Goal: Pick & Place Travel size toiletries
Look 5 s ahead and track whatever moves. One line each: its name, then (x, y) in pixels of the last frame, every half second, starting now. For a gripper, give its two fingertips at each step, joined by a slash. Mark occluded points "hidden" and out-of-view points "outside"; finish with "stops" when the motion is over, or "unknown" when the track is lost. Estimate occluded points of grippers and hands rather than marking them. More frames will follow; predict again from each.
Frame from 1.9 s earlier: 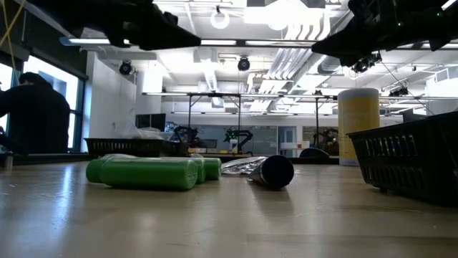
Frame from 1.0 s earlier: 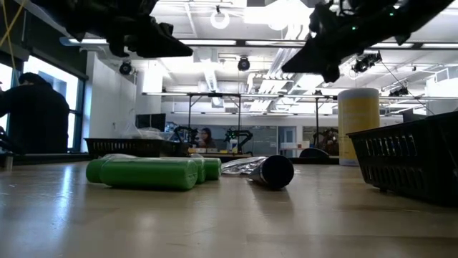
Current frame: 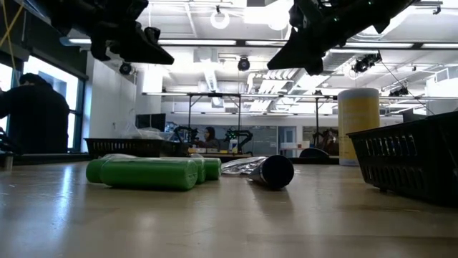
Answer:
robot's left gripper: (172, 62)/(171, 62) (171, 70)/(170, 70) (180, 82)/(180, 83) (181, 81)/(181, 81) (182, 83)/(181, 83) (161, 62)/(160, 62) (142, 53)/(142, 53) (135, 46)/(134, 46) (133, 53)/(132, 53) stops
robot's right gripper: (268, 66)/(268, 67) (267, 64)/(267, 64) (267, 65)/(267, 65) (265, 62)/(265, 62) (263, 57)/(263, 57) (260, 47)/(260, 47) (259, 47)/(259, 47) (259, 47)/(259, 47) (257, 39)/(257, 39) (247, 13)/(247, 14) (235, 83)/(235, 83)

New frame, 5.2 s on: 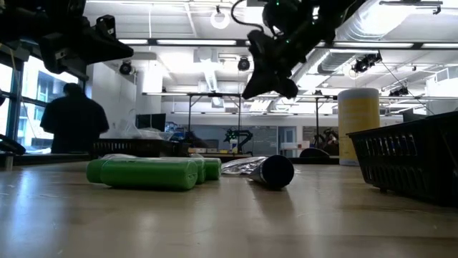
round black item in clear plastic bag: (245, 166) (245, 166) (245, 166) (245, 166) (244, 166) (238, 156) (227, 128) (218, 91) (203, 68) (203, 67) (202, 65)
robot's left gripper: (132, 54)/(132, 55) (132, 55)/(132, 55) (131, 58)/(130, 58) (131, 58)/(130, 59) (130, 59)/(130, 59) (130, 59)/(130, 59) (131, 58)/(130, 58) (137, 61)/(133, 64) (149, 61)/(146, 61) (150, 63)/(148, 60) (153, 77)/(150, 73)
robot's right gripper: (244, 96)/(244, 96) (246, 118)/(246, 118) (249, 144)/(250, 145) (246, 145)/(258, 153) (236, 160)/(245, 168) (239, 159)/(239, 159) (233, 95)/(233, 95) (226, 69)/(226, 69) (216, 49)/(216, 49) (216, 46)/(216, 46) (215, 43)/(215, 43)

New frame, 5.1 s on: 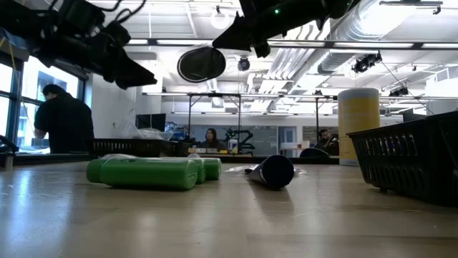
round black item in clear plastic bag: (201, 64) (201, 69) (198, 70) (198, 68) (198, 68) (198, 70) (198, 72) (195, 75) (183, 87) (168, 105) (156, 121)
robot's left gripper: (156, 82)/(153, 78) (174, 79)/(170, 73) (186, 84)/(183, 78) (195, 74)/(193, 68) (195, 73)/(193, 70) (194, 74)/(194, 73) (193, 78)/(193, 77) (193, 77)/(193, 77) (182, 83)/(182, 83) (159, 113)/(159, 113) (153, 120)/(152, 120)
robot's right gripper: (214, 44)/(214, 44) (214, 49)/(214, 49) (211, 49)/(211, 49) (211, 47)/(211, 47) (211, 47)/(211, 47) (211, 47)/(211, 47) (209, 43)/(212, 47) (235, 29)/(241, 39) (265, 44)/(267, 51) (262, 48)/(262, 49) (254, 55)/(254, 55)

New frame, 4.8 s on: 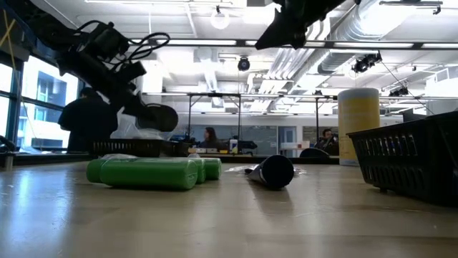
round black item in clear plastic bag: (158, 118) (153, 125) (150, 135) stops
robot's left gripper: (153, 119)/(153, 120) (144, 127)/(144, 128) (150, 119)/(148, 125) (160, 102)/(160, 109) (172, 89)/(170, 90) (176, 82)/(176, 82) (179, 77)/(179, 77) (179, 77)/(179, 77) (179, 77)/(179, 77) (177, 83)/(177, 83) (176, 79)/(176, 79)
robot's right gripper: (257, 47)/(257, 47) (250, 61)/(250, 61) (249, 59)/(249, 59) (249, 59)/(249, 59) (248, 58)/(248, 58) (247, 56)/(247, 56) (247, 56)/(247, 56) (247, 55)/(247, 55) (247, 55)/(247, 55) (245, 50)/(245, 50) (245, 46)/(245, 46)

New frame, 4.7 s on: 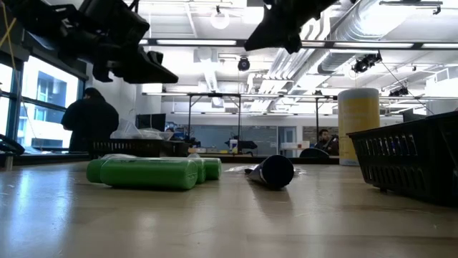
robot's left gripper: (176, 81)/(176, 81) (177, 80)/(176, 80) (169, 102)/(169, 102) (171, 105)/(171, 105) (176, 94)/(176, 94) (177, 92)/(177, 92) (174, 93)/(174, 93) (165, 99)/(165, 99) (163, 96)/(163, 96) stops
robot's right gripper: (245, 47)/(245, 47) (245, 48)/(245, 48) (238, 64)/(238, 64) (238, 68)/(238, 68) (239, 66)/(239, 66) (239, 33)/(239, 33) outside (237, 25)/(237, 25) (243, 65)/(243, 65) (274, 106)/(275, 106) (270, 125)/(279, 127)

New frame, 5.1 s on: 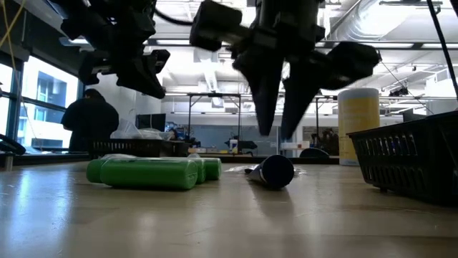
dark navy toiletry tube: (270, 172) (270, 172) (270, 172) (261, 172) (259, 171) (252, 169) (256, 158) (284, 121) (361, 55) (424, 43) (442, 76)
robot's right gripper: (264, 137)/(281, 140) (245, 143)/(284, 149) (246, 143)/(280, 149) (246, 184)/(282, 188) (240, 181)/(272, 184) (242, 181)/(266, 183) (243, 181)/(266, 184) (284, 131)/(305, 133) (365, 46)/(384, 53) outside outside

